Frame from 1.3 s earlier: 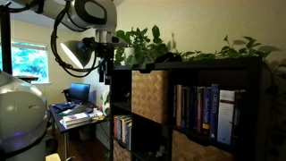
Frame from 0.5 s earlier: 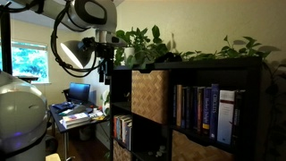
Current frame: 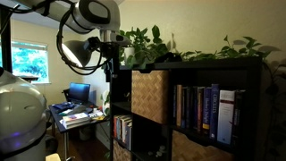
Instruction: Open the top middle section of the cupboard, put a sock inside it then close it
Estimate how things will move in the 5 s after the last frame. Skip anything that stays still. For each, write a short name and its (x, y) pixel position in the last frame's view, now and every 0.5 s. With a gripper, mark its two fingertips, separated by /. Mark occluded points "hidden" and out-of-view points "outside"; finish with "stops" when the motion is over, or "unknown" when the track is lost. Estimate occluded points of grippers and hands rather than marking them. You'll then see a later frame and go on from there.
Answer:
gripper: (115, 84)/(109, 82) (132, 77)/(125, 77) (147, 69)/(137, 69) (147, 69)/(140, 68) (143, 67)/(139, 66) (144, 69)/(141, 67) (145, 72)/(146, 69) (147, 72)/(150, 68) (148, 76)/(152, 71) (148, 79)/(152, 73) (149, 80)/(152, 75)

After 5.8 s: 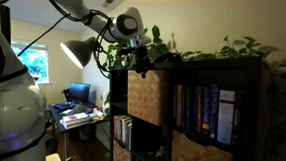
black sock: (169, 58) (169, 58) (169, 58) (169, 58) (169, 58) (169, 58) (170, 58) (172, 58) (173, 57) (172, 56) (163, 58)
gripper: (145, 78)/(149, 73) (142, 76)/(147, 72) (143, 71)/(148, 67) (151, 60)/(152, 56) (160, 59)/(159, 54) (165, 60)/(162, 56) (169, 61)/(164, 59) (170, 61)/(165, 60) (169, 62)/(168, 61) (167, 55)/(166, 55) (154, 54)/(154, 54)

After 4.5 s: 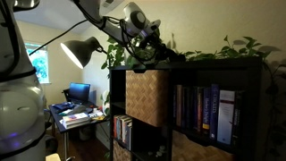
black sock: (172, 56) (163, 57) (154, 59) (147, 62) (146, 67) (142, 70) hidden hidden hidden hidden hidden
gripper: (167, 56)/(166, 56) (155, 54)/(155, 54) (143, 56)/(143, 56) (143, 62)/(143, 62) (148, 69)/(147, 68) (147, 69)/(146, 67) (145, 63)/(141, 60) (134, 61)/(131, 60) (129, 67)/(127, 67) (132, 74)/(132, 74) (138, 79)/(138, 79)

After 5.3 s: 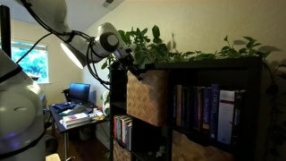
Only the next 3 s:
gripper: (140, 80)/(140, 79) (144, 80)/(143, 79) (146, 80)/(145, 79) (147, 80)/(147, 79) (147, 79)/(145, 78) (142, 69)/(139, 70) (138, 66)/(134, 67)

